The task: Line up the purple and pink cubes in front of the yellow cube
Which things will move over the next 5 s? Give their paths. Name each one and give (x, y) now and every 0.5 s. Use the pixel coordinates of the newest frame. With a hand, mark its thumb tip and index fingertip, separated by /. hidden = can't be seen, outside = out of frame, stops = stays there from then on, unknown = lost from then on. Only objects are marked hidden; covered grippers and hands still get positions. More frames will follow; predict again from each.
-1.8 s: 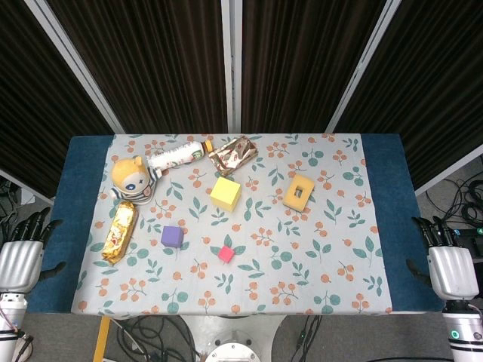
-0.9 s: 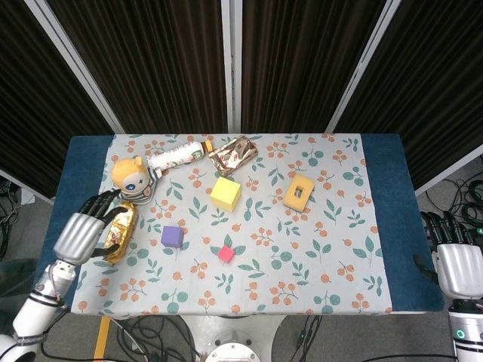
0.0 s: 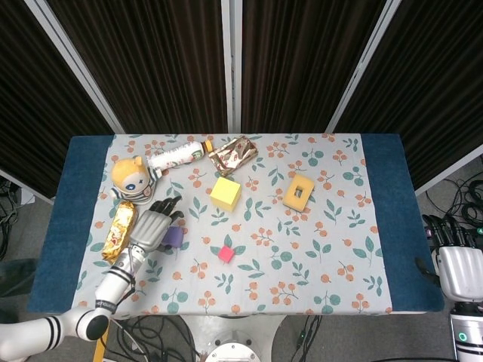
purple cube: (172, 237) (174, 236) (181, 232) (200, 227) (216, 223) (218, 221) (221, 222) (220, 222) hidden hidden hidden
left robot hand: (171, 247)/(183, 216) (174, 249)/(181, 224) (181, 244)/(189, 222) (199, 239)/(210, 217) (213, 234)/(227, 213) (215, 232)/(229, 211) (217, 234)/(234, 209) (220, 235)/(247, 200) (222, 235)/(250, 200) (223, 229)/(249, 193) (224, 225)/(249, 188)
right robot hand: (416, 258)/(423, 216) (416, 260)/(423, 217) (418, 261)/(425, 219) (422, 262)/(430, 220) (425, 264)/(434, 221) (428, 265)/(437, 222) (430, 266)/(440, 223) (430, 267)/(441, 223) (432, 268)/(444, 224) stops

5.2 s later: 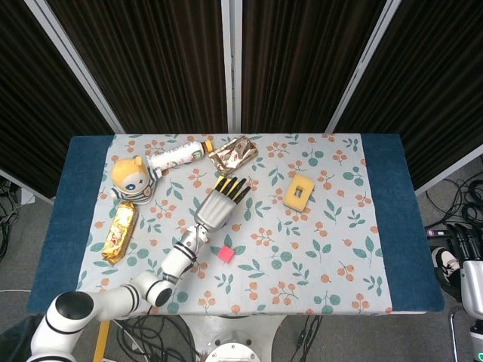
left robot hand: (225, 224)/(250, 187) (225, 227)/(249, 192) (224, 242)/(246, 220) (223, 262)/(239, 249) (223, 262)/(243, 244) (222, 260)/(241, 244) (219, 249)/(239, 238) (217, 235)/(234, 225) (216, 233)/(233, 223) (217, 237)/(236, 225) (225, 242)/(248, 225)

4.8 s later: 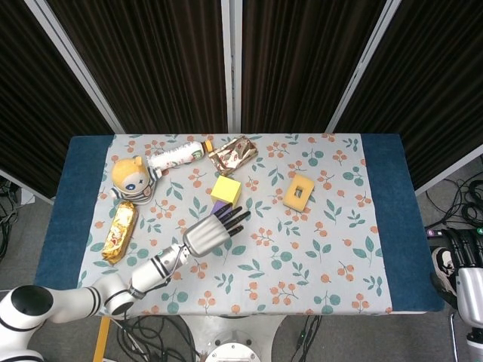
left robot hand: (223, 243)/(243, 228) (229, 240)/(255, 220) (232, 236)/(261, 212) (227, 232)/(258, 207) (227, 230)/(258, 205) (226, 237)/(252, 216) (223, 238)/(246, 219) (224, 235)/(248, 216) (226, 234)/(253, 213) (225, 231)/(253, 209) (224, 232)/(250, 208)
right robot hand: (432, 274)/(442, 230) (434, 274)/(446, 230) (436, 275)/(450, 231) stops

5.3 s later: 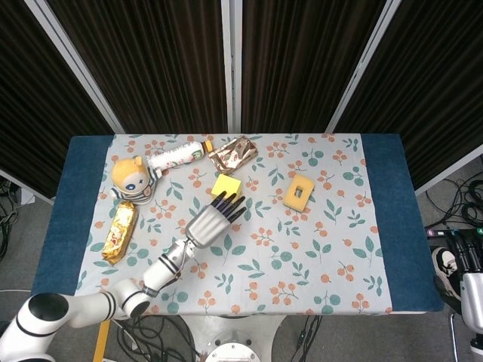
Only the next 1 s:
left robot hand: (223, 233)/(246, 208) (153, 224)/(165, 181) (75, 247)/(70, 199)
right robot hand: (435, 276)/(447, 232) (416, 268)/(424, 225) (405, 268)/(410, 225)

